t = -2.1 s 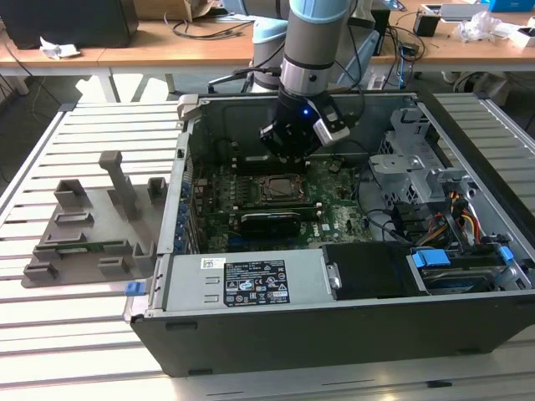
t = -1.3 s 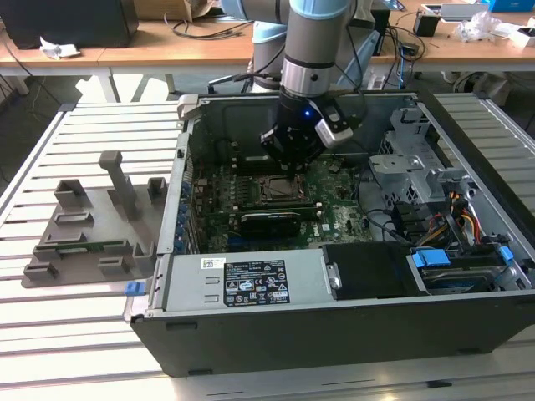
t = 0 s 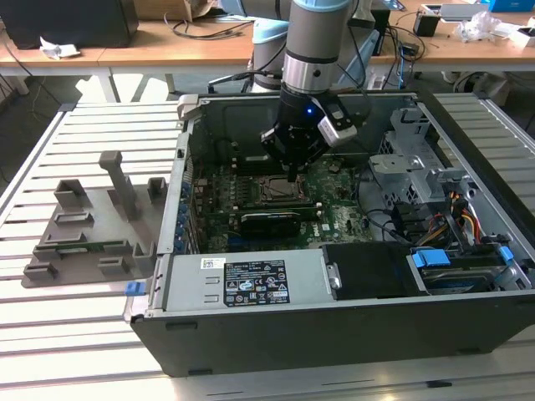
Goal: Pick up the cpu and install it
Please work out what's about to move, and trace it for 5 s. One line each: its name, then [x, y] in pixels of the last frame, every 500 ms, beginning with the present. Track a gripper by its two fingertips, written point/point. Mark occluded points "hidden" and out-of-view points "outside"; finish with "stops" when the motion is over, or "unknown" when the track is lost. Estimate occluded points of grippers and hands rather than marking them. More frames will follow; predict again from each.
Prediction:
gripper: [294, 181]/[294, 181] [294, 178]/[294, 178] [295, 174]/[295, 174] [295, 171]/[295, 171] [296, 167]/[295, 167] [296, 165]/[295, 165] [296, 163]/[296, 163] stops

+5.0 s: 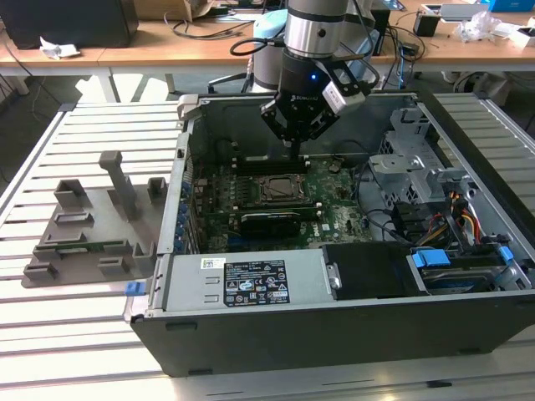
gripper: [296, 160]/[296, 159] [296, 160]/[296, 160] [297, 163]/[297, 163] [297, 165]/[297, 165] [297, 165]/[297, 165] [296, 166]/[296, 166] [293, 166]/[293, 166] [290, 166]/[290, 166] stops

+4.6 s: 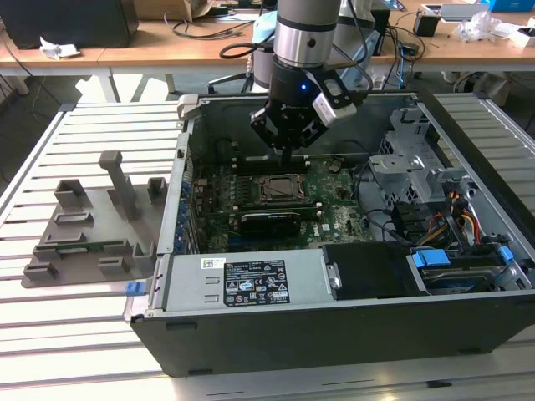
gripper: [288, 167]/[288, 167] [287, 167]/[287, 167] [287, 168]/[287, 168] [287, 168]/[287, 168] [287, 169]/[286, 169] [287, 171]/[286, 171] [287, 173]/[287, 173] [287, 175]/[286, 175] [287, 179]/[287, 179] [287, 182]/[287, 182] [287, 186]/[287, 186]

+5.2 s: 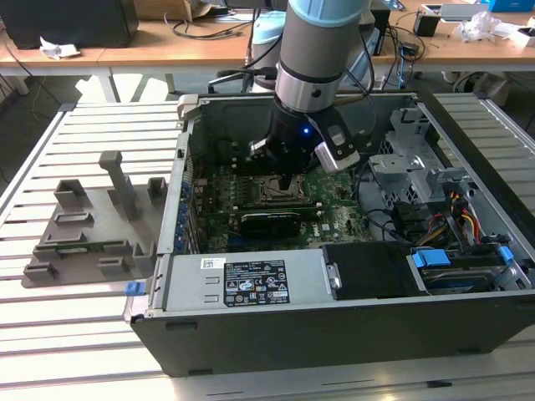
gripper: [287, 188]/[286, 188] [287, 190]/[286, 190] [286, 194]/[286, 194] [286, 197]/[285, 197] [280, 197]/[279, 197] [275, 202]/[275, 202] [270, 203]/[269, 203] [262, 205]/[262, 205] [259, 204]/[259, 204] stops

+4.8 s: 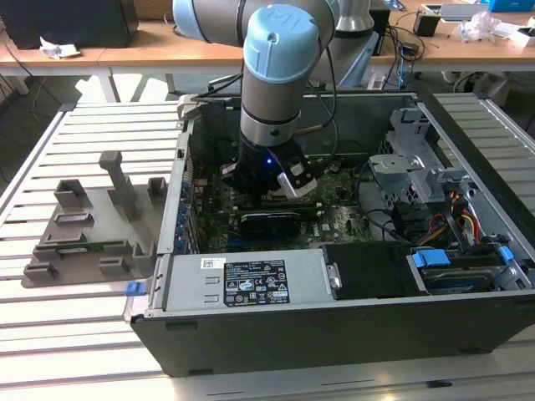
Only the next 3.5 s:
gripper: [259, 201]/[259, 201] [259, 199]/[259, 199] [261, 190]/[261, 190] [284, 188]/[283, 188] [290, 190]/[290, 190] [290, 188]/[290, 188] [290, 181]/[289, 181] [291, 162]/[291, 162]

